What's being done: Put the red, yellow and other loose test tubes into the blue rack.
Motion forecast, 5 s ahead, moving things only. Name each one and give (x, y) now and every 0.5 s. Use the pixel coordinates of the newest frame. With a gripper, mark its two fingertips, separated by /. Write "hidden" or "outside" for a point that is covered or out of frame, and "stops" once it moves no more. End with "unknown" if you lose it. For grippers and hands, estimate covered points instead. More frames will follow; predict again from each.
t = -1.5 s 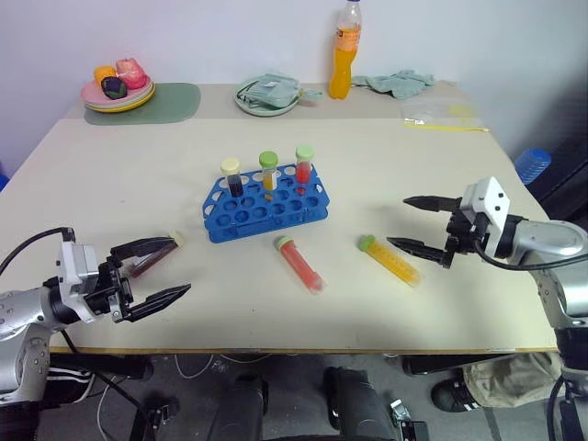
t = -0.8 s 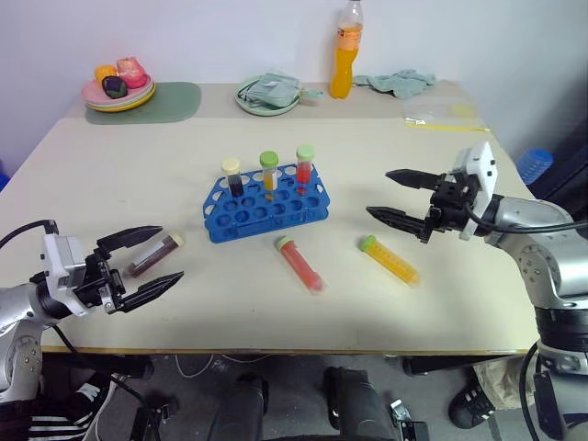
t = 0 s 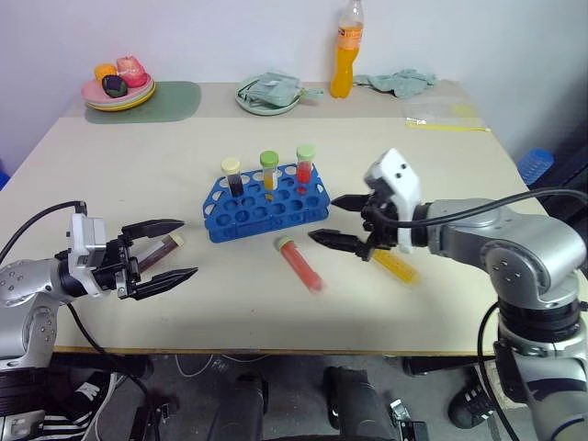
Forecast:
red test tube with green cap: (300, 265) (297, 265) (294, 265) (293, 265) (293, 265) (295, 264) (307, 265) (325, 266) (343, 268) (329, 247) (311, 221)
right gripper: (330, 202)/(308, 233) (316, 210)/(299, 248) (303, 217)/(289, 263) (295, 230)/(285, 276) (292, 239)/(284, 279) (291, 249)/(288, 269) (301, 251)/(299, 268) (320, 250)/(316, 270) (338, 250)/(333, 272) (327, 231)/(318, 255) (312, 210)/(300, 231)

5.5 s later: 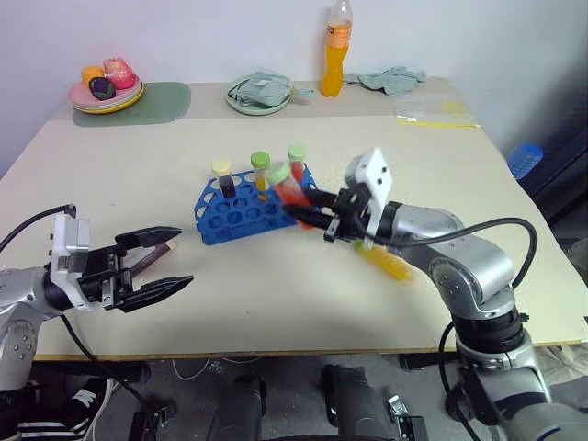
red test tube with green cap: (292, 196) (292, 165) (306, 171) (302, 172) (305, 173) (309, 174) (302, 175) (297, 178) (301, 192) (303, 192) (310, 190)
left gripper: (183, 231)/(194, 277) (181, 212)/(196, 257) (181, 212)/(196, 257) (178, 216)/(193, 261) (176, 219)/(190, 264) (174, 222)/(187, 266) (173, 222)/(186, 267) (172, 224)/(186, 268) (172, 223)/(186, 268) (173, 222)/(187, 267) (185, 220)/(199, 264)
right gripper: (298, 189)/(282, 208) (300, 158)/(279, 166) (314, 165)/(297, 171) (310, 168)/(292, 172) (313, 169)/(295, 172) (316, 169)/(299, 172) (311, 169)/(292, 173) (304, 172)/(288, 176) (308, 163)/(270, 178) (350, 159)/(314, 184) (380, 209)/(355, 247)

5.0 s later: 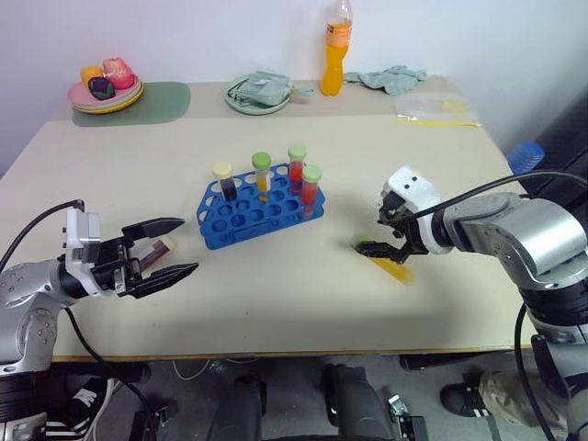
yellow test tube with green cap: (383, 259) (383, 259) (374, 246) (293, 184) (259, 175) (266, 178) (272, 178) (263, 183) stops
left gripper: (185, 220)/(199, 264) (188, 229)/(206, 272) (190, 226)/(207, 270) (187, 220)/(204, 263) (175, 216)/(193, 257) (170, 222)/(187, 264) (164, 226)/(181, 268) stops
right gripper: (380, 209)/(355, 247) (387, 230)/(372, 267) (375, 232)/(365, 252) (301, 177)/(280, 192) (266, 169)/(247, 176) (273, 172)/(254, 178) (278, 172)/(261, 178) (268, 178)/(251, 186) stops

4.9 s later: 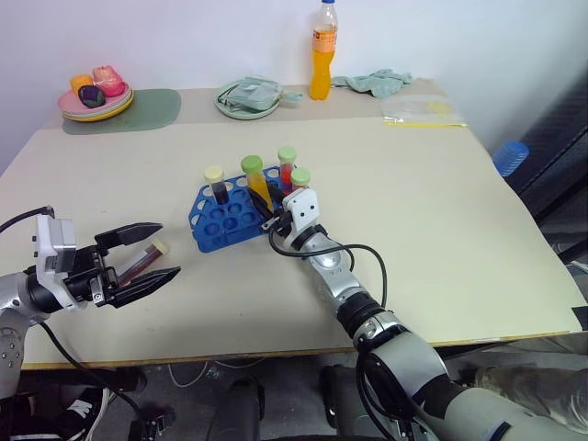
red test tube with green cap: (300, 193) (300, 193) (301, 192) (304, 192) (308, 191) (310, 190) (314, 190) (316, 190) (312, 191) (313, 191) (307, 191)
yellow test tube with green cap: (260, 186) (259, 186) (247, 165) (291, 195) (365, 249) (386, 265) (391, 262) (392, 261) (362, 244) (288, 174) (265, 178)
dark test tube with cream cap: (138, 264) (138, 264) (139, 262) (142, 261) (144, 259) (146, 258) (150, 256) (151, 255) (149, 257) (150, 256) (143, 258)
left gripper: (164, 225)/(181, 267) (164, 225)/(182, 267) (167, 223)/(184, 267) (172, 225)/(189, 267) (181, 222)/(198, 266) (187, 223)/(203, 267) (190, 227)/(206, 270) (190, 232)/(207, 274) (190, 233)/(208, 275) (187, 222)/(206, 264) (179, 216)/(200, 255)
right gripper: (266, 181)/(247, 187) (266, 180)/(247, 187) (253, 159)/(232, 167) (299, 192)/(279, 202) (367, 241)/(358, 258) (391, 257)/(386, 282) (407, 253)/(406, 290) (401, 252)/(397, 277) (367, 235)/(361, 255) (296, 175)/(276, 185) (273, 181)/(254, 188)

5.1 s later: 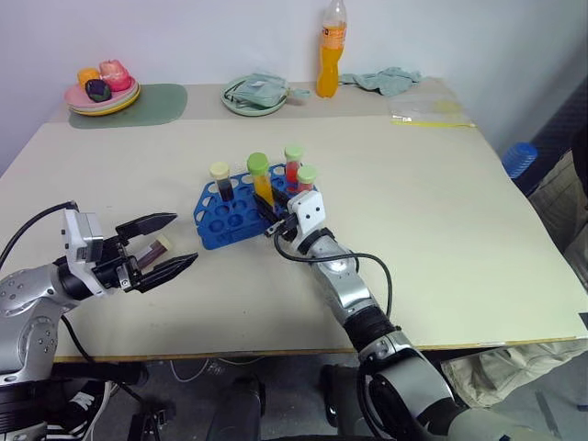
yellow test tube with green cap: (263, 183) (267, 182) (262, 184) (260, 186) (259, 192) (264, 203) (266, 201) stops
dark test tube with cream cap: (141, 259) (141, 260) (138, 261) (138, 261) (138, 261) (139, 262) (139, 262) (142, 260) (143, 260) (141, 260) (138, 247)
left gripper: (177, 215)/(198, 254) (172, 215)/(194, 255) (172, 215)/(194, 255) (171, 216)/(193, 256) (171, 217)/(193, 257) (167, 218)/(189, 258) (124, 221)/(153, 252) (120, 231)/(149, 249) (122, 239)/(142, 261) (135, 244)/(152, 263) (136, 236)/(149, 250)
right gripper: (271, 186)/(253, 193) (277, 182)/(259, 188) (272, 185)/(253, 191) (269, 186)/(250, 194) (266, 186)/(246, 201) (270, 185)/(232, 212) (321, 200)/(300, 239) (311, 215)/(307, 267) (306, 223)/(303, 277) (304, 224)/(300, 278) (305, 219)/(300, 272)

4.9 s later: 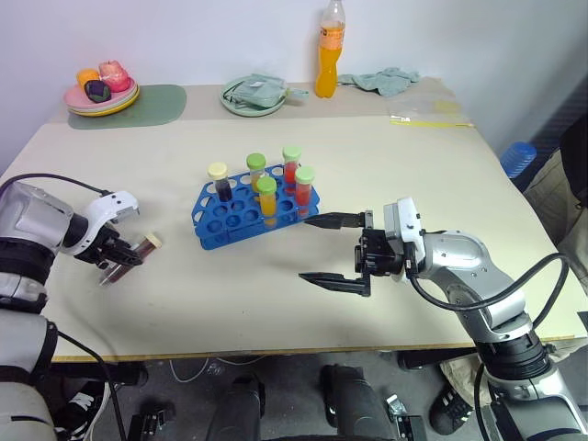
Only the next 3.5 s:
red test tube with green cap: (303, 192) (312, 192) (314, 192) stops
yellow test tube with green cap: (267, 201) (277, 200) (279, 199) stops
dark test tube with cream cap: (131, 259) (162, 198) (212, 179) (237, 195) (243, 196) (240, 202) (245, 209) (243, 209)
left gripper: (131, 247)/(142, 263) (156, 191)/(176, 201) (203, 171)/(224, 179) (226, 189)/(248, 196) (233, 191)/(254, 198) (223, 188)/(249, 201) (177, 204)/(205, 239) (153, 215)/(171, 255)
right gripper: (302, 220)/(298, 275) (317, 212)/(309, 263) (326, 206)/(316, 254) (331, 201)/(319, 249) (334, 203)/(322, 251) (334, 201)/(322, 249) (348, 209)/(336, 255) (370, 212)/(358, 255)

